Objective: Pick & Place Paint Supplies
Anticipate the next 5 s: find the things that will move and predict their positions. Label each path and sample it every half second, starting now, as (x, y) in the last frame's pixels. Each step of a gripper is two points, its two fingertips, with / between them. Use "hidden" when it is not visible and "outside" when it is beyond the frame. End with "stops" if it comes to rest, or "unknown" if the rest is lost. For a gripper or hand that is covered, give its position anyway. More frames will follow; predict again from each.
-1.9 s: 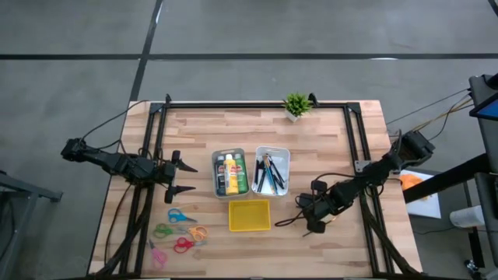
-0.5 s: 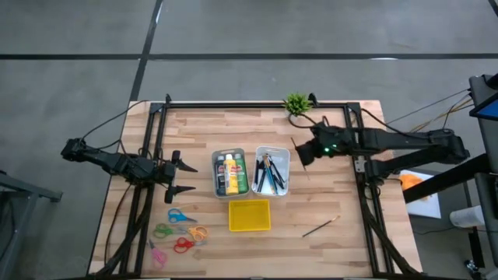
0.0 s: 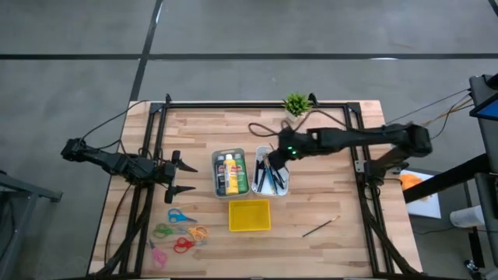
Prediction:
brown paintbrush: (279, 160) (270, 171) stops
robot's right gripper: (276, 154)/(276, 154) (269, 162)/(269, 162) (267, 163)/(268, 163) (266, 164)/(268, 163) (264, 158)/(266, 156) (285, 153)/(286, 150) (314, 180)/(314, 177) (328, 216)/(327, 213) (326, 226)/(326, 223) stops

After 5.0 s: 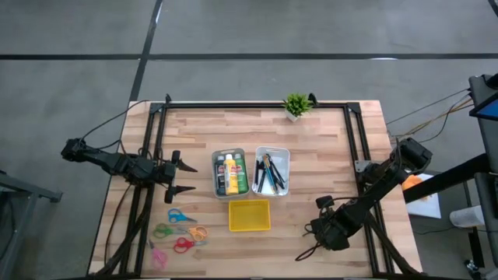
black paintbrush: (321, 226) (321, 225) (322, 214) (311, 178) (296, 158) (281, 156) (275, 165) (275, 170) stops
robot's right gripper: (324, 226)/(324, 224) (324, 225)/(324, 224) (328, 217)/(328, 216) (316, 183)/(316, 183) (299, 152)/(299, 152) (283, 160)/(283, 160) (277, 168)/(277, 168) (275, 174)/(275, 174) (274, 174)/(274, 174) (272, 173)/(273, 172) (270, 172)/(272, 171)

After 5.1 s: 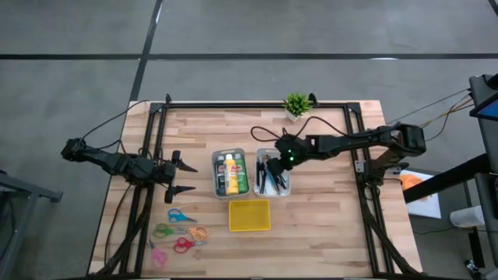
robot's left gripper: (197, 172)/(195, 188) (197, 172)/(195, 188) (197, 172)/(195, 188) (197, 172)/(195, 188) (197, 172)/(195, 188) (197, 172)/(195, 188) (197, 172)/(195, 188) (197, 172)/(195, 188) (198, 173)/(196, 187) (188, 177)/(186, 189) (170, 191)/(171, 205)
robot's right gripper: (269, 170)/(271, 170) (269, 147)/(270, 144) (287, 143)/(288, 139) (311, 147)/(312, 143) (321, 150)/(321, 147) (314, 158)/(314, 154) stops

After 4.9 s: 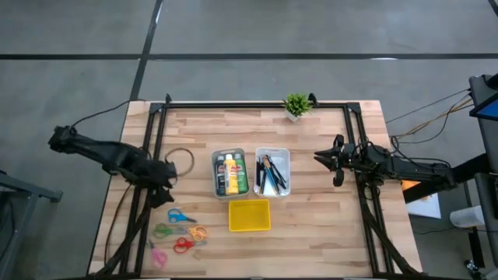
blue scissors: (181, 217) (181, 217) (181, 217) (182, 217) (183, 214) (184, 213) (185, 211) (194, 211) (214, 209) (234, 209) (248, 213)
robot's left gripper: (172, 187)/(173, 200) (173, 195)/(173, 209) (172, 198)/(173, 213) (175, 199)/(175, 213) (179, 197)/(179, 202) (179, 199)/(179, 200) (180, 200)/(180, 200) (185, 201)/(185, 202) (196, 199)/(196, 199) (221, 205)/(221, 205) (232, 208)/(232, 208)

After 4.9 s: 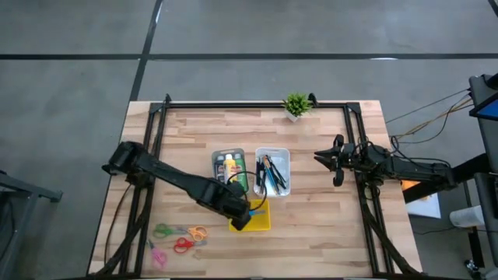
robot's left gripper: (233, 208)/(233, 208) (233, 209)/(233, 209) (234, 209)/(235, 210) (233, 209)/(235, 211) (209, 205)/(212, 206) (199, 227)/(203, 227) (205, 234)/(208, 233) (203, 228)/(206, 228) (203, 229)/(206, 228) (201, 233)/(204, 233) (199, 232)/(199, 232)

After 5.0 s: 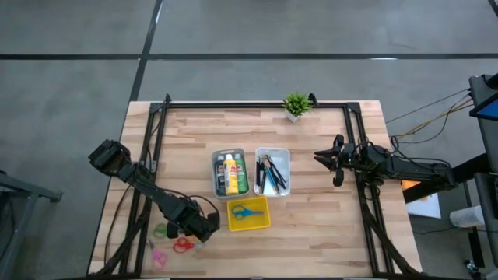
robot's left gripper: (199, 232)/(199, 232) (199, 232)/(200, 232) (200, 231)/(202, 231) (199, 232)/(203, 231) (200, 231)/(201, 231) (199, 226)/(200, 226) (206, 214)/(207, 214) (225, 206)/(225, 206) (238, 213)/(238, 213) (240, 216)/(240, 216) (237, 219)/(237, 220)

